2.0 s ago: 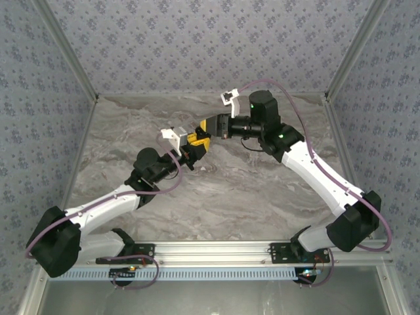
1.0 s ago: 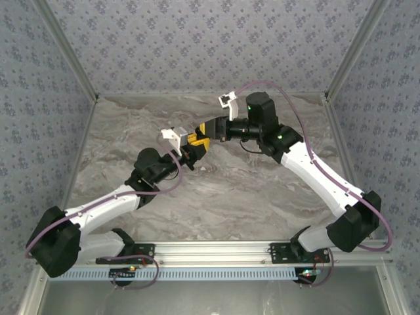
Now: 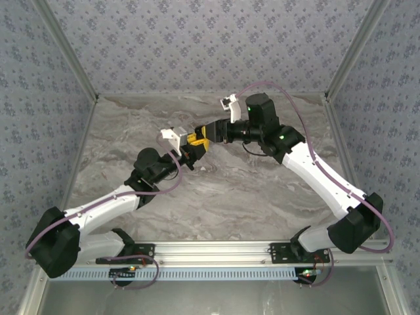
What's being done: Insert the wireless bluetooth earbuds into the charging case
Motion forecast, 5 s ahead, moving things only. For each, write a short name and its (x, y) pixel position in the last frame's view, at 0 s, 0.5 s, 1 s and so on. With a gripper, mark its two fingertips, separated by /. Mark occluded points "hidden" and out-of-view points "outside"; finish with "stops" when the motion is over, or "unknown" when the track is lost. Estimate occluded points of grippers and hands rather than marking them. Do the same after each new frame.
black round charging case: (201, 133) (202, 133) (203, 134) (205, 136) (208, 138) (211, 140) (217, 143) (218, 142) (217, 144) (217, 140) (214, 141)
robot's left gripper: (204, 136)/(207, 139) (204, 136)/(206, 139) (205, 138)/(208, 141) (207, 140)/(209, 143) (207, 141)/(210, 144) (211, 144)/(213, 147) (218, 147)/(219, 151) (219, 147)/(220, 151) (219, 145)/(220, 148) (219, 142)/(220, 145) (214, 144)/(217, 145)
robot's right gripper: (203, 130)/(210, 129) (208, 129)/(216, 126) (208, 130)/(216, 128) (206, 130)/(215, 128) (207, 132)/(215, 129) (226, 125)/(232, 124) (224, 132)/(226, 131) (220, 135)/(222, 135) (221, 135)/(222, 134) (229, 132)/(233, 131) (245, 133)/(250, 134)

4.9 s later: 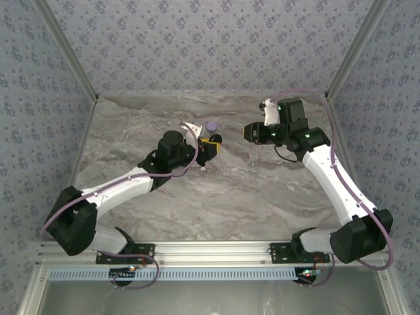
black round charging case: (215, 140) (209, 144) (205, 149) (207, 152) (209, 156) (211, 159) stops
robot's left gripper: (215, 143)/(218, 145) (208, 149)/(212, 149) (211, 155)/(214, 154) (214, 159)/(217, 159) (212, 164)/(217, 162) (206, 162)/(216, 160) (187, 152)/(200, 151) (158, 153)/(176, 153) (129, 154)/(152, 154) (120, 154)/(143, 154) (121, 152)/(143, 151)
robot's right gripper: (244, 132)/(249, 132) (248, 138)/(253, 139) (249, 143)/(255, 144) (250, 146)/(256, 147) (251, 147)/(257, 148) (252, 148)/(260, 149) (265, 150)/(278, 152) (281, 154)/(299, 158) (288, 156)/(306, 160) (289, 157)/(307, 160) (285, 151)/(302, 153)

